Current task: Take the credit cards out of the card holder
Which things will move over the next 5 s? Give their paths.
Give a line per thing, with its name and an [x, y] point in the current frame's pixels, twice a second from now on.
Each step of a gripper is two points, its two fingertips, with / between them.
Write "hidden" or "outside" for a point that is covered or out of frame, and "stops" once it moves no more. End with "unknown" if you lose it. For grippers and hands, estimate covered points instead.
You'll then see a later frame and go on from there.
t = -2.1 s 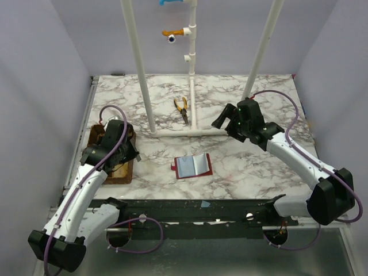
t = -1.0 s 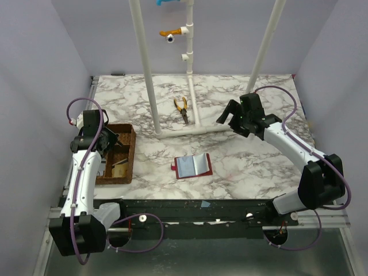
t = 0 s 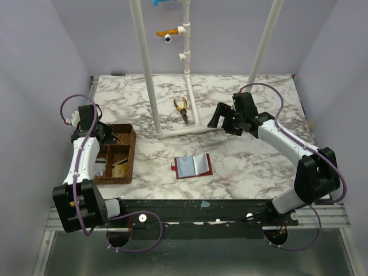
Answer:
robot's left gripper: [110, 133]/[110, 131] [107, 132]/[112, 122] [115, 135]/[123, 125] [142, 155]/[152, 148] [154, 168]/[164, 165] [156, 168]/[166, 165] [156, 168]/[166, 165] [157, 167]/[167, 165] [168, 164]/[170, 163] [179, 163]/[179, 163] [184, 163]/[184, 163]
robot's right gripper: [208, 126]/[224, 131] [206, 125]/[222, 130] [203, 128]/[220, 132] [197, 143]/[215, 145] [186, 163]/[203, 163] [183, 160]/[194, 159] [183, 165]/[194, 163] [188, 164]/[192, 163] [192, 163]/[192, 163] stops

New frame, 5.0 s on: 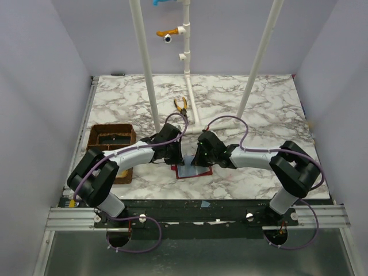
silver credit card: [186, 166] [188, 168] [190, 169] [190, 169] [190, 169] [191, 169] stops
robot's left gripper: [184, 163]/[184, 163] [192, 161]/[192, 161] [202, 162]/[202, 162] [203, 168]/[203, 168] [196, 164]/[196, 164] [185, 165]/[185, 165] [185, 167]/[185, 167] [187, 167]/[187, 167] stops
robot's right gripper: [192, 164]/[192, 164] [196, 162]/[201, 162] [208, 154]/[214, 155] [208, 160]/[214, 161] [198, 162]/[203, 163] [195, 165]/[199, 166] [197, 165]/[199, 166] [196, 166]/[198, 166] [198, 166]/[200, 167] stops

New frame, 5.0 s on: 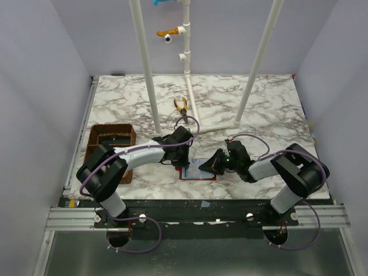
silver credit card: [194, 168] [196, 168] [200, 168] [204, 168] [207, 168] [208, 166] [205, 160] [199, 154] [196, 153] [196, 152] [178, 151]
robot's left gripper: [189, 167]/[189, 167] [189, 166]/[189, 166] [188, 166]/[188, 166] [188, 166]/[188, 166] [188, 166]/[188, 166] [187, 167]/[187, 167] [181, 162]/[194, 161] [186, 159]/[197, 153] [194, 156]/[199, 151] [197, 152]/[197, 152] [186, 152]/[186, 152]
robot's right gripper: [199, 168]/[199, 168] [201, 168]/[201, 168] [204, 168]/[204, 168] [209, 167]/[209, 167] [212, 167]/[212, 167] [213, 165]/[213, 165] [211, 158]/[211, 158] [205, 153]/[205, 153] [203, 150]/[203, 150] [203, 149]/[206, 154] [204, 142]/[213, 151]

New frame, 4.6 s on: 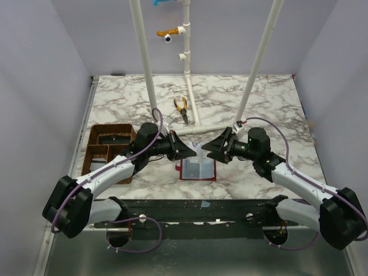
silver credit card: [195, 152] [175, 151] [154, 150] hidden hidden [98, 167] stops
robot's left gripper: [196, 153]/[196, 153] [183, 153]/[183, 153] [156, 152]/[156, 152] [130, 151]/[130, 151] [104, 154]/[104, 154] [85, 159]/[85, 159] [87, 160]/[89, 157] [84, 163]/[94, 146] [91, 159]/[102, 143] [107, 158]/[122, 145] [140, 165]/[156, 160]
robot's right gripper: [203, 147]/[207, 155] [204, 142]/[214, 151] [206, 144]/[219, 152] [202, 128]/[216, 137] [205, 129]/[220, 137] [204, 130]/[219, 138] [203, 131]/[218, 138] [203, 131]/[217, 139] [203, 131]/[217, 139] [203, 133]/[217, 141] [196, 147]/[212, 152]

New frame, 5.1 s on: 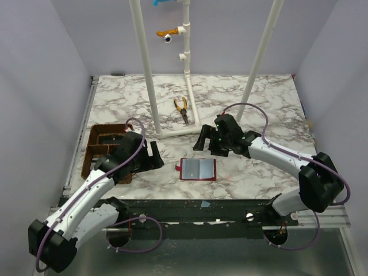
robot's left gripper: [147, 166]/[163, 162] [164, 168]/[180, 166] [165, 168]/[181, 166] [168, 168]/[183, 166] [169, 167]/[184, 165] [170, 166]/[184, 164] [177, 166]/[180, 166] [184, 164]/[184, 164] [191, 165]/[191, 165] [194, 168]/[194, 168] [197, 169]/[197, 169]
robot's right gripper: [195, 148]/[211, 152] [187, 158]/[203, 160] [189, 162]/[204, 164] [189, 161]/[202, 162] [189, 163]/[201, 162] [194, 164]/[198, 164] [199, 165]/[199, 165] [199, 166]/[199, 166] [197, 166]/[197, 166] [196, 167]/[200, 167] [205, 158]/[213, 160]

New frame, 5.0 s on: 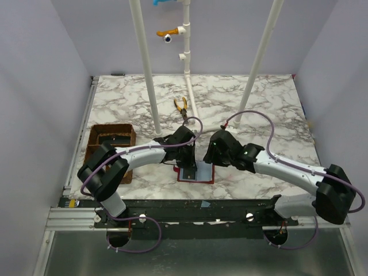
robot's left gripper: [197, 169]/[197, 169] [203, 171]/[203, 171] [205, 169]/[205, 169] [200, 164]/[200, 164] [184, 167]/[184, 167] [184, 169]/[184, 169] [186, 169]/[186, 169] [187, 169]/[187, 169] stops
robot's right gripper: [204, 158]/[213, 160] [216, 161]/[224, 164] [216, 162]/[225, 165] [208, 164]/[216, 166] [197, 166]/[203, 167] [193, 167]/[197, 168] [192, 168]/[197, 169] [196, 169]/[201, 171] [199, 170]/[200, 171] stops

